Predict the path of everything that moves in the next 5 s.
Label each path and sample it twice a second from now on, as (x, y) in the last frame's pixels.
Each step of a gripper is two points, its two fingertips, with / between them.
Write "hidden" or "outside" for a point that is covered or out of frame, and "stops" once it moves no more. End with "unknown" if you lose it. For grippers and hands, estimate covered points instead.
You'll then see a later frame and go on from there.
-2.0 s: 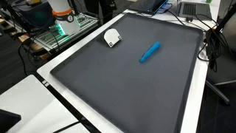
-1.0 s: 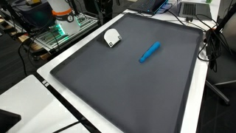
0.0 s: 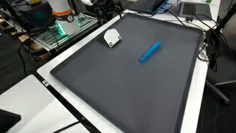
white dough cutter: (112, 38) (112, 38) (112, 38) (112, 38) (112, 38) (112, 38) (112, 38) (113, 38) (113, 37) (117, 33) (127, 22)
gripper: (107, 22)/(120, 18) (107, 23)/(120, 20) (106, 26)/(119, 25) (106, 30)/(118, 31) (106, 31)/(118, 33) (108, 31)/(118, 33) (108, 32)/(119, 33) (111, 34)/(116, 35) (114, 35)/(115, 35) (119, 32)/(119, 32) (127, 21)/(128, 21)

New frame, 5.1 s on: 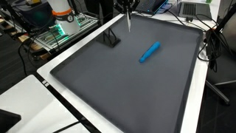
white dough cutter: (129, 21) (142, 15) (149, 19) (152, 22) (154, 25) (157, 28) (160, 32) (162, 36) (162, 38) (162, 39) (161, 40)
gripper: (128, 19)/(129, 19) (140, 13)/(140, 12) (147, 18)/(147, 18) (151, 22)/(151, 22) (151, 23)/(151, 22) (154, 28)/(154, 27) (157, 32)/(157, 31) (159, 36)/(159, 36) (160, 38)/(160, 38) (159, 39)/(160, 39) (158, 40)/(159, 39)

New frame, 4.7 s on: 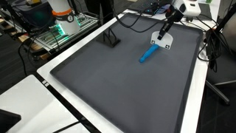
white dough cutter: (162, 40) (161, 41) (160, 41) (159, 41) (158, 42) (155, 41) (154, 41) (156, 38) (157, 37) (156, 40) (156, 42)
gripper: (159, 39)/(159, 39) (158, 40)/(158, 40) (157, 41)/(158, 40) (157, 41)/(157, 41) (156, 41)/(156, 41) (153, 41)/(153, 41) (151, 40)/(151, 40) (154, 37)/(154, 37) (154, 36)/(155, 36) (153, 40)/(153, 40) (153, 41)/(153, 41)

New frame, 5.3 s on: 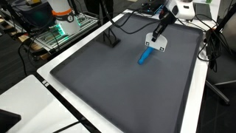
white dough cutter: (156, 42) (156, 43) (155, 44) (154, 45) (152, 44) (149, 43) (149, 43) (151, 44) (153, 44) (154, 41) (153, 39)
gripper: (153, 41)/(153, 41) (153, 43)/(153, 42) (152, 44)/(152, 43) (151, 44)/(151, 44) (150, 44)/(150, 44) (146, 43)/(147, 42) (146, 42)/(146, 42) (148, 43)/(148, 43) (150, 44)/(150, 44) (151, 39)/(152, 39) (150, 39)/(150, 38)

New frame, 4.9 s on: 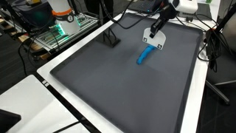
white dough cutter: (154, 38) (151, 42) (152, 44) (152, 46) (151, 48) (150, 48) (149, 48) (145, 47) (145, 45) (147, 43) (147, 47)
gripper: (151, 37)/(151, 37) (148, 41)/(149, 40) (148, 44)/(149, 43) (149, 45)/(150, 45) (148, 47)/(148, 46) (147, 47)/(147, 47) (146, 48)/(146, 47) (142, 45)/(142, 45) (142, 44)/(143, 43) (144, 42)/(145, 41) (144, 46)/(144, 46)

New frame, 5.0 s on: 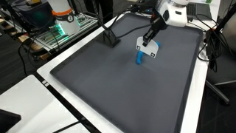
white dough cutter: (147, 47) (146, 49) (145, 50) (143, 51) (143, 51) (141, 51) (140, 51) (138, 49) (137, 47) (137, 42) (135, 34)
gripper: (144, 46)/(144, 46) (143, 48)/(143, 48) (142, 49)/(142, 49) (140, 50)/(141, 50) (140, 51)/(140, 50) (139, 51)/(139, 50) (136, 50)/(136, 49) (134, 49)/(134, 48) (135, 47)/(135, 46) (134, 40)/(134, 40) (133, 30)/(134, 30)

